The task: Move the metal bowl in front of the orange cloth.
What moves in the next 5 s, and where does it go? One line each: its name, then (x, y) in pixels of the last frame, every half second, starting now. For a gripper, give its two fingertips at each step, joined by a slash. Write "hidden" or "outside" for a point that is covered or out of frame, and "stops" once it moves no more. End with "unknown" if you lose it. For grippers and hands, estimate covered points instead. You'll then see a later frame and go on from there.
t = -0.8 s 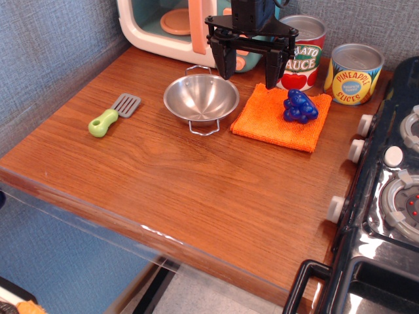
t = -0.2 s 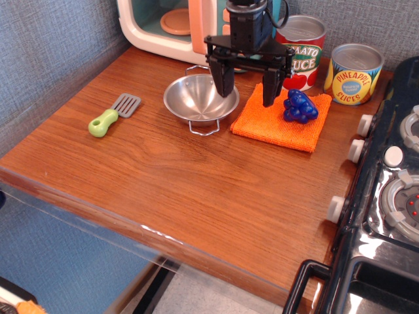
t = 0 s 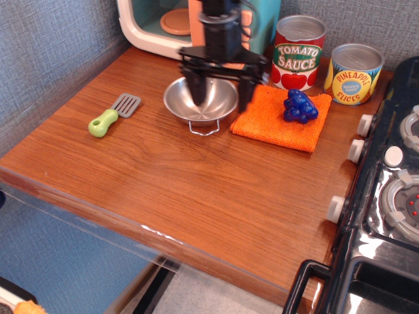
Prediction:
metal bowl: (201, 100) (201, 100) (201, 100) (201, 100) (202, 97) (208, 91) (213, 84) (247, 149) (249, 189) (250, 204) (253, 208)
black robot gripper: (198, 105)/(242, 112) (210, 106)/(252, 113) (218, 108)/(257, 116) (220, 113)/(250, 121) (224, 110)/(239, 116) (228, 96)/(241, 100) (233, 81)/(244, 85) (270, 150)/(281, 154) (276, 193)/(289, 199) (270, 201)/(295, 212) (262, 191)/(307, 207)

